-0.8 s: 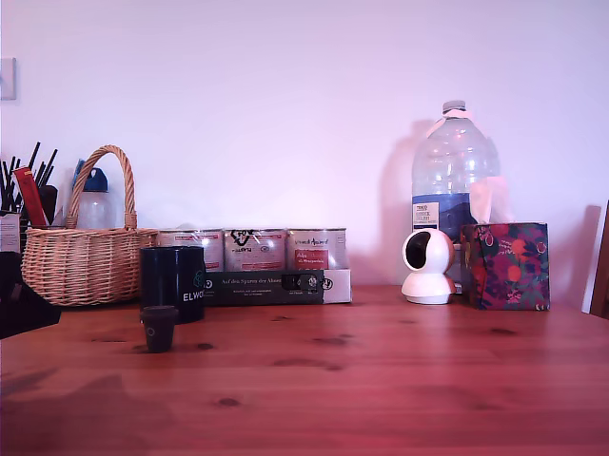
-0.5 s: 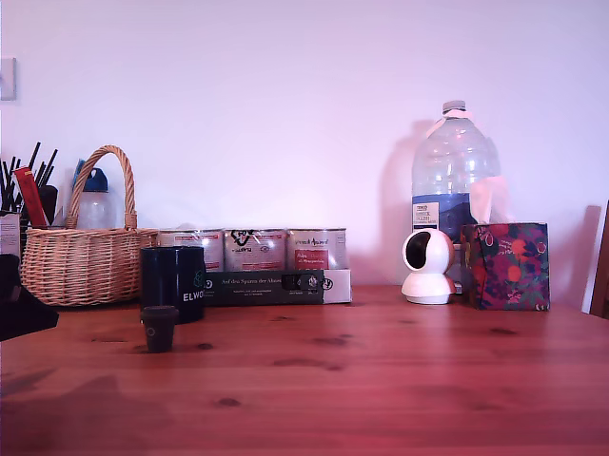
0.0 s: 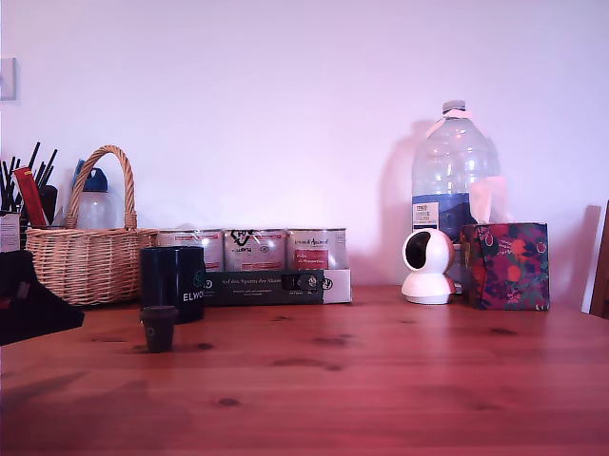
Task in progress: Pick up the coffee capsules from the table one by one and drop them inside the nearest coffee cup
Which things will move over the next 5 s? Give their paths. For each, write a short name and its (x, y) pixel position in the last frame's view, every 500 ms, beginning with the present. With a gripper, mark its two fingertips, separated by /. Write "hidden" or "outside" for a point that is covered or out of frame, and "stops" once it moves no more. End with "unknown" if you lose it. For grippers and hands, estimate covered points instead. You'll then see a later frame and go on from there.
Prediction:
dark coffee capsule: (159, 328) (159, 328) (159, 328) (159, 328) (159, 328) (160, 328) (161, 329) (161, 308) (140, 268) (118, 232) (136, 212)
gripper: (33, 324)/(76, 320) (33, 329)/(78, 325) (57, 323)/(105, 319) (105, 336)/(149, 334) (137, 323)/(178, 323) (145, 334)/(186, 335) (156, 340)/(178, 342) (160, 342)/(174, 343) (144, 288)/(159, 287) (100, 254)/(115, 253) (118, 210)/(132, 208)

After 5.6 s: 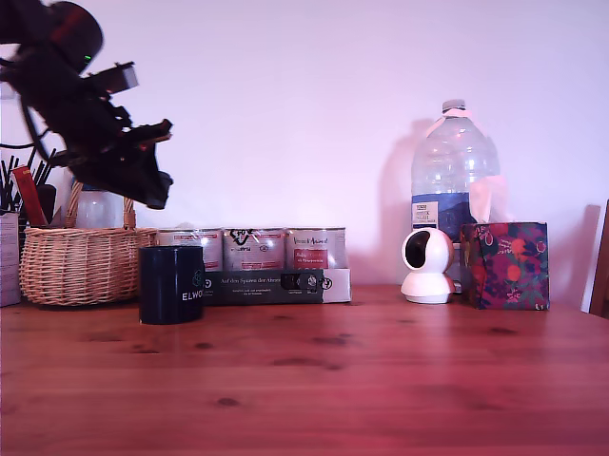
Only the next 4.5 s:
dark coffee capsule: (158, 189) (168, 197) (166, 217) hidden hidden hidden hidden hidden hidden hidden
gripper: (150, 201)/(164, 198) (163, 203)/(176, 201) (158, 239)/(171, 236) (160, 235)/(173, 232) (149, 237)/(184, 231) (145, 226)/(173, 221) (145, 103)/(146, 103) (100, 121)/(100, 121) (16, 196)/(16, 196) outside

